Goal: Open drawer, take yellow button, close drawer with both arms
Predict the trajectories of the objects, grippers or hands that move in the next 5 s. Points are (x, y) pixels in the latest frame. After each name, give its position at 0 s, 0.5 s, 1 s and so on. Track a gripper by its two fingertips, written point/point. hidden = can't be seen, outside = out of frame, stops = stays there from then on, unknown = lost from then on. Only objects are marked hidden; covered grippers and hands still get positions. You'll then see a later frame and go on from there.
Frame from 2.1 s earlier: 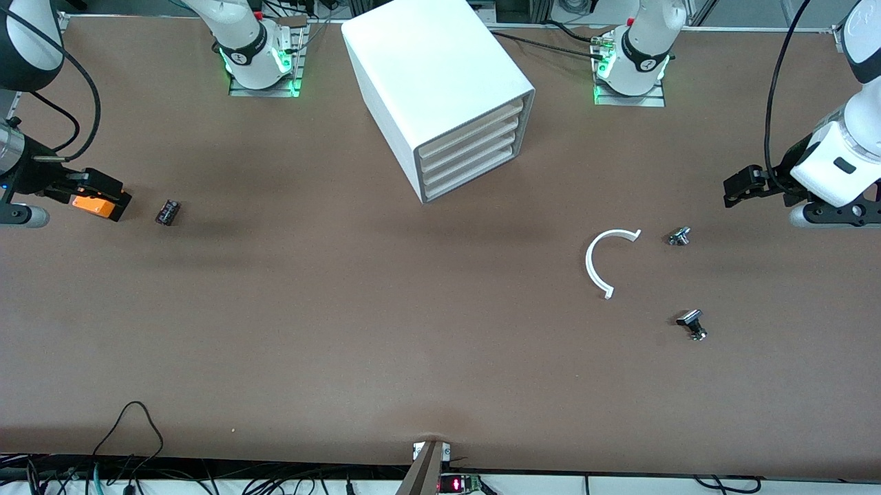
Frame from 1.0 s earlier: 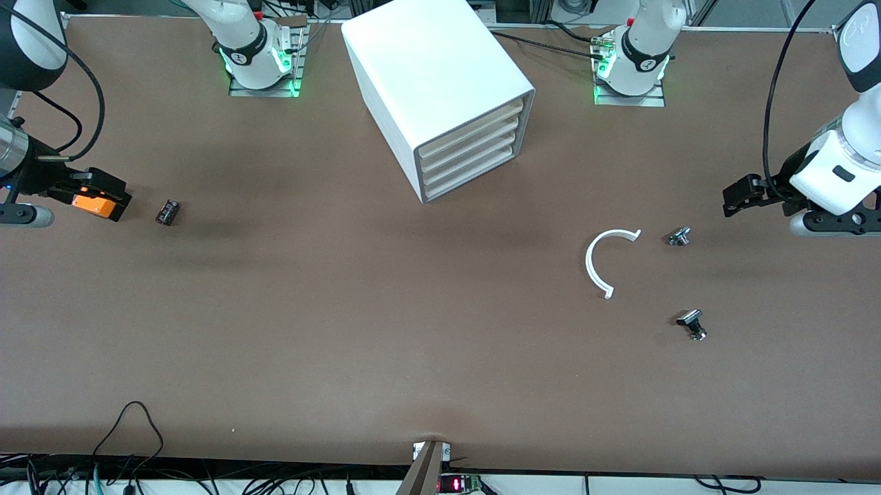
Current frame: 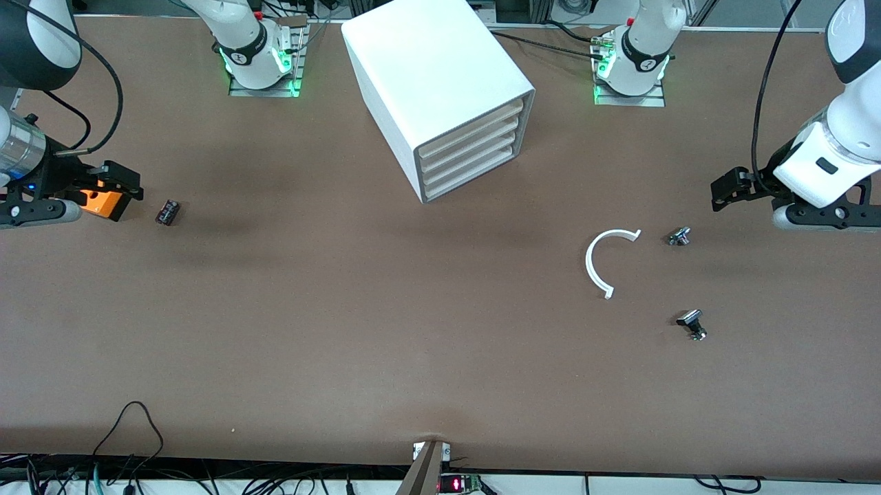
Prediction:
white drawer: (445, 87) (445, 87) (445, 87) (445, 87) (445, 87) (445, 87) (445, 88) (458, 105) (483, 142) (491, 157) (498, 168)
yellow button with black body: hidden hidden hidden hidden hidden hidden hidden hidden (486, 157) (494, 172) (501, 182)
robot's left gripper: (715, 206)/(771, 207) (676, 171)/(730, 176) (630, 129)/(672, 141) (585, 142)/(616, 152) (525, 148)/(550, 150) (499, 122)/(523, 125) (488, 115)/(504, 118) (500, 131)/(508, 133) (529, 173)/(536, 174) (540, 197)/(559, 200) (629, 242)/(662, 250)
robot's right gripper: (88, 201)/(139, 196) (104, 202)/(156, 193) (124, 222)/(174, 203) (136, 242)/(180, 211) (156, 242)/(198, 209) (176, 240)/(216, 205) (188, 240)/(225, 201) (188, 240)/(224, 201) (188, 241)/(224, 202) (302, 233)/(324, 189) (403, 217)/(413, 172)

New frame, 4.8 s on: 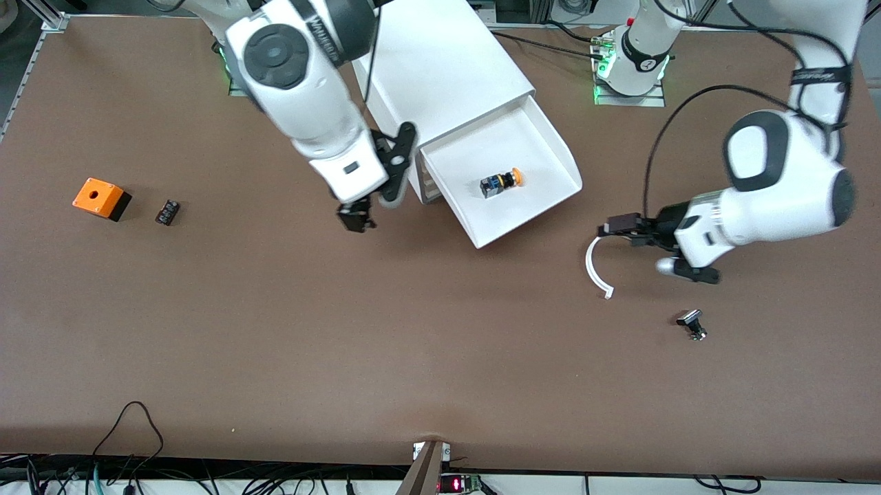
yellow button with black body: (501, 182) (501, 182) (501, 182) (501, 182) (502, 183) (503, 185) (506, 183) (489, 189) (410, 230) (323, 266) (246, 273)
robot's left gripper: (600, 233)/(631, 241) (679, 232)/(721, 241) (745, 199)/(802, 202) (744, 197)/(800, 197) (744, 197)/(800, 197) (743, 197)/(799, 196) (744, 197)/(800, 196) (741, 194)/(797, 194) (732, 190)/(787, 190) (714, 197)/(766, 198) (680, 203)/(727, 200)
robot's right gripper: (370, 225)/(385, 180) (446, 207)/(450, 164) (474, 198)/(472, 158) (486, 200)/(481, 162) (487, 206)/(483, 169) (491, 199)/(488, 178) (493, 196)/(491, 183) (499, 186)/(498, 172) (399, 233)/(407, 219) (303, 263)/(316, 251) (229, 265)/(243, 259)

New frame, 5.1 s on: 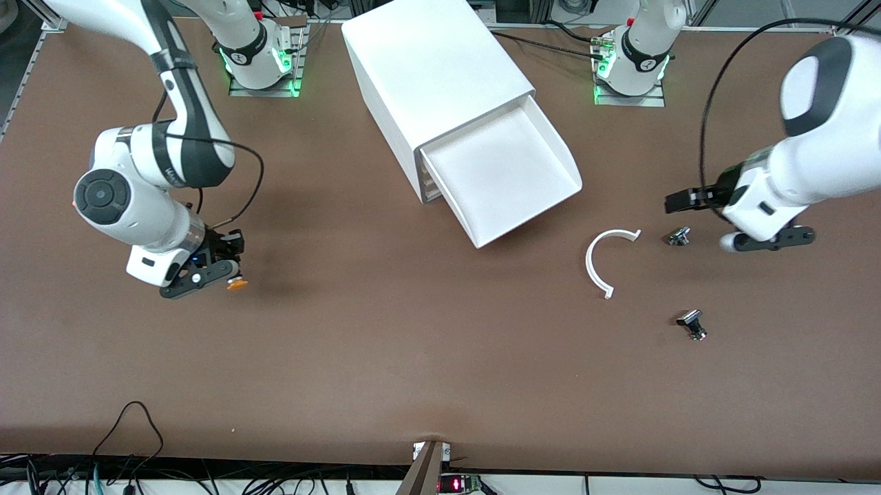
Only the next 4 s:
white drawer: (498, 168) (498, 168) (498, 168) (486, 150) (463, 117) (451, 97) (445, 87) stops
yellow button with black body: (233, 274) (225, 266) (210, 255) (208, 249) stops
robot's left gripper: (668, 207)/(713, 202) (591, 226)/(631, 211) (554, 236)/(588, 217) (524, 207)/(558, 188) (491, 169)/(526, 153) (474, 141)/(509, 128) (511, 183)/(546, 166) (646, 218)/(689, 214) (719, 192)/(771, 195)
robot's right gripper: (220, 264)/(235, 258) (216, 257)/(229, 253) (200, 245)/(212, 243) (200, 240)/(212, 238) (174, 245)/(210, 237) (141, 252)/(182, 244) (139, 245)/(184, 241) (108, 229)/(158, 226) (78, 211)/(130, 211)

